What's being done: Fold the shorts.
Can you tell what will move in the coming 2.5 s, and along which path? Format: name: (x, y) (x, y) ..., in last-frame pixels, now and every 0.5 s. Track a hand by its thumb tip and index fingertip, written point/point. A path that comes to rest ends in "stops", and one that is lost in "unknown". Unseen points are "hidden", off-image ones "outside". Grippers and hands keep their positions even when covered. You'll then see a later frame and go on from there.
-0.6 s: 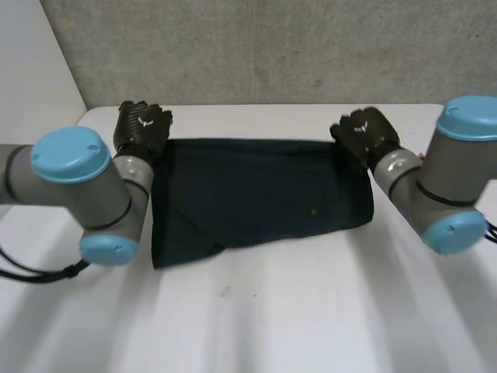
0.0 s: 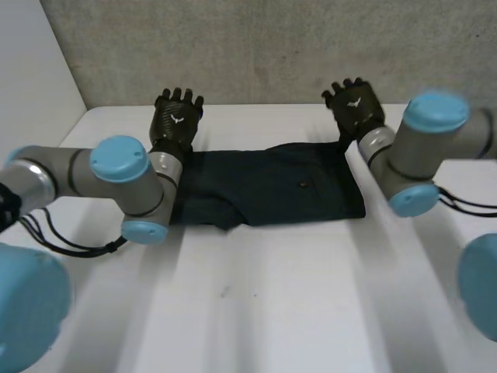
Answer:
dark shorts: (264, 186) (264, 186) (271, 194) (279, 202) (287, 211) (289, 213)
left robot hand: (191, 150)/(200, 97) (185, 220)/(195, 161) (191, 211)/(200, 145) (200, 183)/(208, 109) (209, 154)/(216, 73) (255, 213)/(263, 149)
right robot hand: (341, 152)/(325, 94) (345, 212)/(331, 169) (325, 212)/(312, 174) (299, 197)/(286, 162) (273, 182)/(260, 150) (316, 217)/(304, 168)

